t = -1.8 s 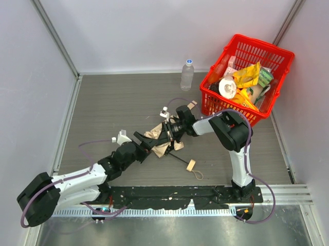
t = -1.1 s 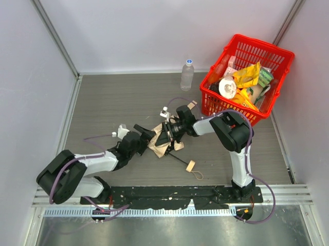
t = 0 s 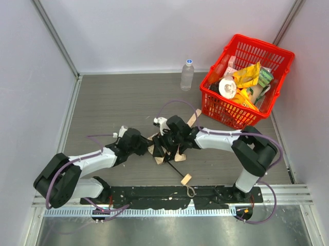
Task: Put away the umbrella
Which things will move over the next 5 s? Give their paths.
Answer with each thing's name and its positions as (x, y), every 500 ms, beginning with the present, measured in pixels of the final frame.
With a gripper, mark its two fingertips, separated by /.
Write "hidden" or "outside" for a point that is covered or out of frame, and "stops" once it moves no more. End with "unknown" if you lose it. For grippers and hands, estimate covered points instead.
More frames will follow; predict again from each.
robot's left gripper: (150, 146)/(152, 142) (150, 148)/(152, 145) (150, 150)/(152, 147) (136, 157)/(145, 144) (139, 155)/(148, 144) (139, 159)/(147, 146) (143, 157)/(151, 144) (147, 156)/(152, 145) (148, 152)/(150, 148) (148, 153)/(151, 149) (149, 155)/(151, 150)
robot's right gripper: (154, 155)/(162, 148) (155, 161)/(163, 149) (159, 155)/(162, 152) (155, 155)/(158, 152) (153, 159)/(154, 158) (153, 157)/(155, 157) (153, 156)/(154, 157) (153, 156)/(154, 157) (153, 155)/(155, 155) (154, 155)/(161, 147) (152, 164)/(157, 152)

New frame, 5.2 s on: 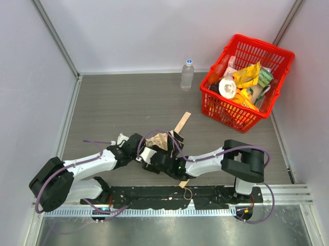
beige folding umbrella: (165, 151) (163, 148) (160, 146) (159, 144) (161, 146) (162, 147) (162, 149) (162, 152) stops
robot's left gripper: (149, 155)/(151, 150) (148, 155)/(150, 151) (138, 156)/(145, 143) (134, 156)/(142, 144) (139, 151)/(147, 138) (143, 149)/(149, 137) (146, 144)/(147, 143) (146, 149)/(147, 146) (146, 149)/(148, 146) (146, 150)/(148, 146) (141, 153)/(147, 140)
robot's right gripper: (152, 162)/(157, 151) (153, 158)/(156, 153) (151, 156)/(155, 151) (148, 151)/(151, 149) (150, 152)/(152, 152) (149, 152)/(152, 152) (150, 152)/(153, 151) (151, 151)/(158, 145) (149, 161)/(155, 151) (152, 154)/(155, 150) (151, 158)/(154, 154)

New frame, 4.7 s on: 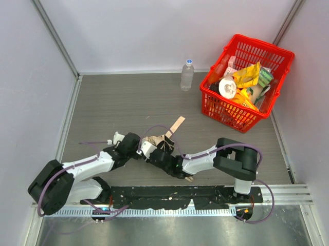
robot's left gripper: (146, 149)/(147, 146) (137, 152)/(143, 140) (138, 153)/(145, 143) (143, 149)/(148, 138) (145, 145)/(145, 143) (145, 144)/(145, 144) (144, 146)/(145, 146) (143, 147)/(144, 145) (142, 147)/(150, 134) (142, 147)/(148, 138) (147, 141)/(150, 138)
robot's right gripper: (152, 156)/(155, 152) (150, 158)/(153, 154) (147, 153)/(149, 152) (147, 153)/(149, 154) (148, 152)/(149, 153) (149, 151)/(156, 149) (149, 148)/(155, 142) (150, 146)/(152, 144) (150, 145)/(152, 145) (150, 145)/(151, 145) (151, 142)/(154, 141)

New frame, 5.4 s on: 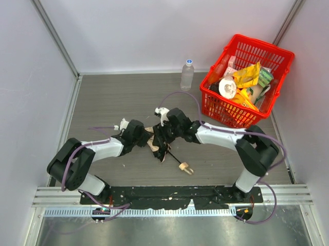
robot's left gripper: (149, 141)/(151, 137) (149, 140)/(152, 137) (149, 140)/(152, 136) (143, 145)/(151, 133) (140, 149)/(148, 138) (144, 148)/(151, 137) (147, 144)/(148, 142) (149, 143)/(151, 140) (149, 143)/(152, 140) (149, 144)/(151, 141) (145, 145)/(148, 141)
robot's right gripper: (153, 144)/(161, 139) (152, 151)/(159, 140) (158, 143)/(159, 141) (154, 145)/(157, 142) (152, 152)/(154, 151) (153, 150)/(154, 151) (153, 152)/(154, 152) (153, 150)/(160, 149) (153, 150)/(163, 141) (152, 150)/(159, 142) (152, 149)/(156, 144)

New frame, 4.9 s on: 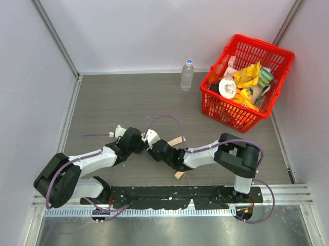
robot's left gripper: (146, 144)/(148, 141) (138, 153)/(147, 141) (145, 151)/(154, 139) (149, 145)/(150, 143) (150, 146)/(152, 142) (150, 147)/(152, 143) (149, 145)/(152, 142) (143, 151)/(152, 139) (144, 151)/(154, 138) (151, 144)/(152, 141) (151, 145)/(153, 141)
robot's right gripper: (152, 148)/(156, 144) (153, 149)/(157, 145) (152, 149)/(155, 148) (152, 148)/(154, 148) (152, 148)/(159, 146) (151, 156)/(161, 146) (155, 149)/(159, 146) (154, 150)/(157, 148) (154, 152)/(156, 151) (156, 151)/(157, 150) (155, 150)/(161, 149)

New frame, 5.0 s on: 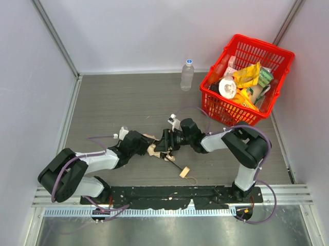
beige folding umbrella: (162, 152) (160, 155) (155, 158) (152, 161) (152, 161) (154, 155) (151, 149) (149, 132) (148, 129) stops
robot's left gripper: (151, 146)/(153, 141) (150, 147)/(153, 143) (142, 151)/(145, 146) (138, 153)/(141, 149) (138, 153)/(141, 148) (142, 149)/(145, 145) (139, 140)/(141, 136) (135, 126)/(136, 121) (132, 125)/(133, 119) (132, 125)/(133, 119) (132, 122)/(132, 117)
robot's right gripper: (155, 150)/(162, 149) (159, 144)/(168, 140) (153, 151)/(161, 146) (148, 154)/(154, 148) (148, 154)/(150, 152) (152, 147)/(152, 147) (154, 149)/(162, 147) (151, 150)/(163, 143) (149, 142)/(161, 136) (144, 139)/(155, 134) (144, 143)/(144, 143)

